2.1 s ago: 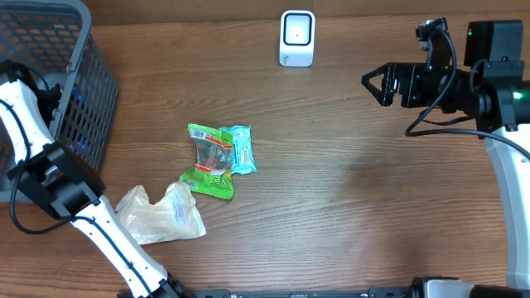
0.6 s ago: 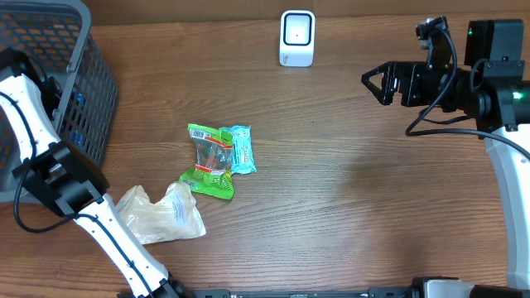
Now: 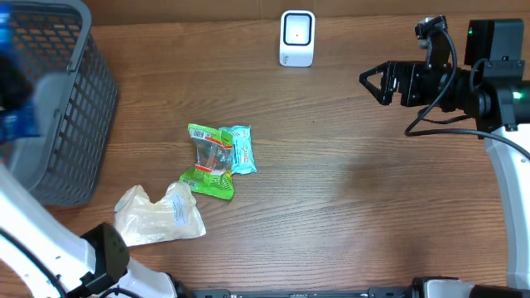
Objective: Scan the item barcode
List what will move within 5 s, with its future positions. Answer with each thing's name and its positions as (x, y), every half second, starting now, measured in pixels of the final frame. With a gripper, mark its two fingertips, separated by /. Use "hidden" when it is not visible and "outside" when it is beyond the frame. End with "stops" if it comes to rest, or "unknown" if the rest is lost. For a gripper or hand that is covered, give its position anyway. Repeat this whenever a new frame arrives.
blue snack wrapper: (12, 76) (209, 111) (278, 143) (277, 155) (277, 155) (277, 155) (277, 154) (277, 150) (277, 150) (285, 147) (287, 147)
robot's left gripper: (18, 76)/(18, 76) (230, 115)/(231, 115) (278, 141)/(281, 141) (250, 96)/(280, 92) (201, 77)/(213, 73) (200, 83)/(212, 80) (190, 90)/(220, 82) (188, 91)/(222, 82) (182, 89)/(222, 79) stops
robot's right gripper: (360, 79)/(394, 77) (361, 82)/(395, 80) (362, 86)/(396, 85) (357, 83)/(387, 96) (289, 135)/(308, 143) (273, 157)/(288, 162) (284, 165)/(288, 167) (309, 132)/(313, 135) (269, 163)/(293, 173) (298, 158)/(317, 166) (301, 133)/(324, 132)

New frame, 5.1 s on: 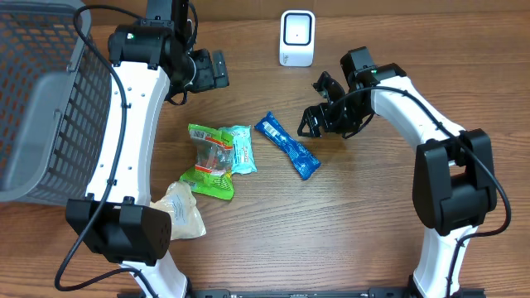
blue snack wrapper: (287, 147) (287, 147) (287, 147) (291, 147) (317, 130) (329, 107) (321, 78) (322, 46) (328, 21) (324, 15) (316, 14)
robot's right gripper: (299, 134)/(324, 130) (294, 160)/(312, 148) (298, 159)/(302, 156) (296, 164)/(297, 164) (331, 139)/(332, 138) (338, 112)/(339, 111) (307, 86)/(307, 86) (324, 54)/(324, 54) (324, 50)/(324, 50) (337, 24)/(338, 24) (339, 12)/(340, 12)

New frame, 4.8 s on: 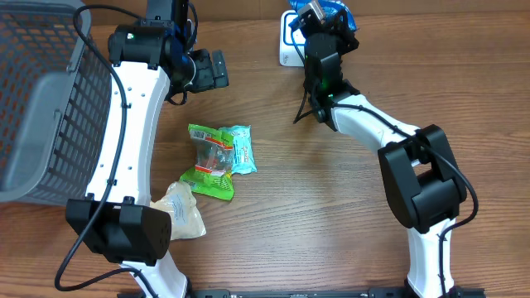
blue snack wrapper: (321, 12) (308, 17) (323, 17) (318, 17) (317, 13) (318, 7) (307, 31) (465, 131) (448, 147) stops
robot's right gripper: (342, 16)/(342, 15) (327, 20)/(327, 20) (344, 22)/(344, 22) (341, 21)/(342, 21) (335, 23)/(336, 23) outside (327, 12)/(327, 12) (457, 126)/(457, 126) (387, 88)/(405, 106) (248, 101)/(275, 107) (220, 146)/(230, 147)

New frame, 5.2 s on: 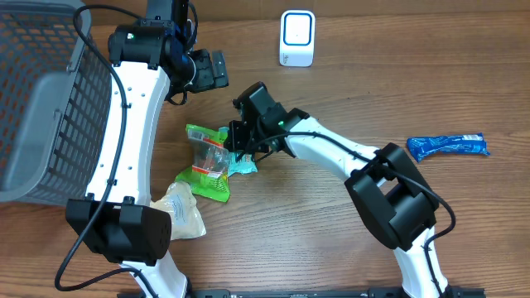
green and clear snack bag: (206, 163) (291, 135) (323, 144) (333, 143) (338, 154) (347, 164) (369, 167) (362, 160) (350, 145) (346, 137) (338, 132)
small teal packet: (239, 151) (309, 125) (307, 118) (308, 119) (308, 118) (308, 118) (308, 118) (308, 118) (308, 118) (305, 115) (301, 111)
robot's left gripper: (180, 89)/(222, 78) (180, 99)/(222, 88) (110, 123)/(150, 96) (120, 99)/(165, 83) stops
robot's right gripper: (227, 145)/(227, 145) (308, 127)/(308, 127) (341, 130)/(341, 130) (331, 122)/(365, 122) (323, 155)/(348, 166) (346, 174)/(377, 177) (352, 147)/(390, 157) (342, 163)/(378, 173) (342, 146)/(378, 144) (341, 139)/(368, 156) (342, 147)/(348, 150)

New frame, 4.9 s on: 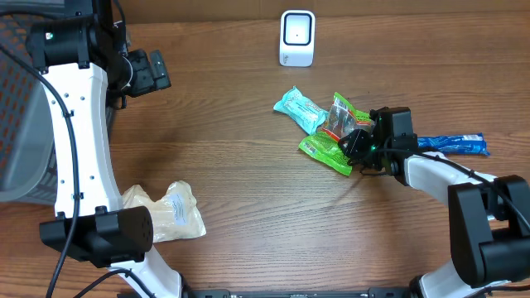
green and clear snack bag: (340, 135) (331, 116) (322, 96) (325, 68) (330, 38) (332, 18) (330, 23) (328, 25) (327, 26) (374, 60) (435, 107)
robot's right gripper: (340, 145)/(349, 149) (350, 132)/(350, 132) (331, 106)/(331, 106) (350, 80)/(350, 80) (338, 25)/(338, 25) (333, 31)/(333, 31) (339, 33)/(339, 33) (334, 36)/(334, 36) (327, 40)/(327, 40) (376, 49)/(378, 48) (463, 122)/(463, 123)

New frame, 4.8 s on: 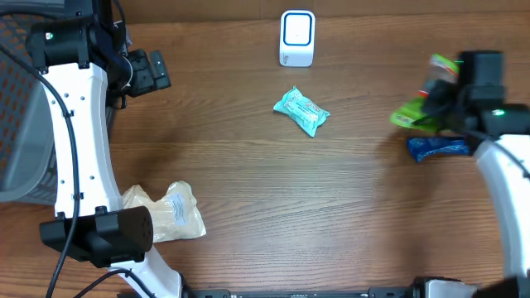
green and clear snack bag: (429, 95) (441, 120) (446, 125) (448, 124) stops
small teal packet: (301, 111) (301, 111) (297, 119) (291, 129) (286, 139) (293, 164) (294, 166) (297, 159) (303, 146) (304, 143) (304, 139)
robot's right gripper: (442, 102)/(442, 102) (441, 129)/(451, 142) (317, 73)/(345, 74) (296, 116)/(313, 109) (284, 142)/(288, 142) (301, 148)/(317, 154) (284, 144)/(304, 144) (292, 173)/(311, 174) (312, 148)/(332, 143) (279, 138)/(308, 159) (283, 139)/(292, 145)

